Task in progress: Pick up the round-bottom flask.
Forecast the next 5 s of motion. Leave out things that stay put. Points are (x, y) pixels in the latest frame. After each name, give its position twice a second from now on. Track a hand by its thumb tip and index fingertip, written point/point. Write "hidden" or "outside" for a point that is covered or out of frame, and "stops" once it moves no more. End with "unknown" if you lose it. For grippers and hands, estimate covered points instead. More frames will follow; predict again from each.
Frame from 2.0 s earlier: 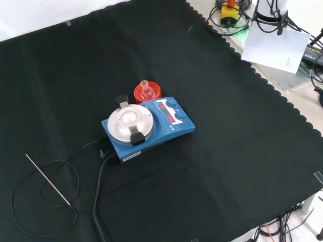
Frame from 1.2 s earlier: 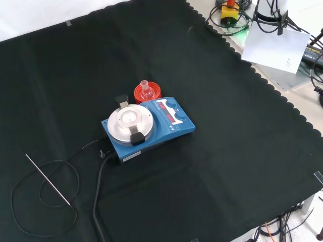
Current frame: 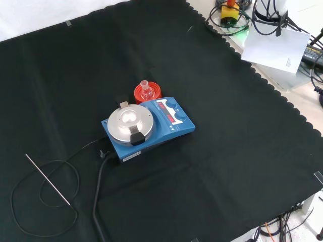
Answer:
white robot hand: outside (148, 13)/(120, 5) (149, 38)/(120, 31) (152, 52)/(123, 47) (151, 47)/(120, 41) (152, 55)/(122, 50) (157, 66)/(127, 62) (163, 77)/(133, 75) (161, 80)/(132, 78) (158, 82)/(129, 80) (156, 83)/(129, 81)

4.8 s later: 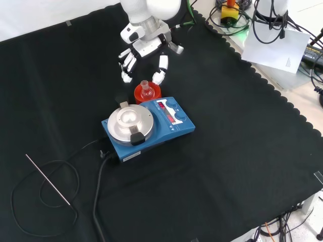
white robot hand: (156, 83)/(128, 81) (155, 84)/(130, 83) (154, 86)/(133, 84) (153, 88)/(136, 86) (152, 88)/(137, 86) (151, 88)/(139, 86) (149, 85)/(140, 84) (147, 82)/(139, 81) (150, 87)/(134, 86) (152, 93)/(133, 94) (152, 96)/(133, 97)

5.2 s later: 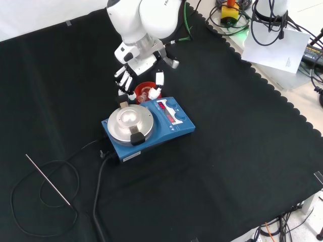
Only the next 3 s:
round-bottom glass flask: (146, 94) (146, 94) (146, 93) (143, 92) (141, 87) (137, 78) (133, 73)
white robot hand: (151, 97)/(133, 98) (150, 98)/(136, 100) (151, 97)/(138, 99) (150, 91)/(137, 92) (148, 84)/(136, 85) (144, 75)/(131, 75) (141, 69)/(127, 69)

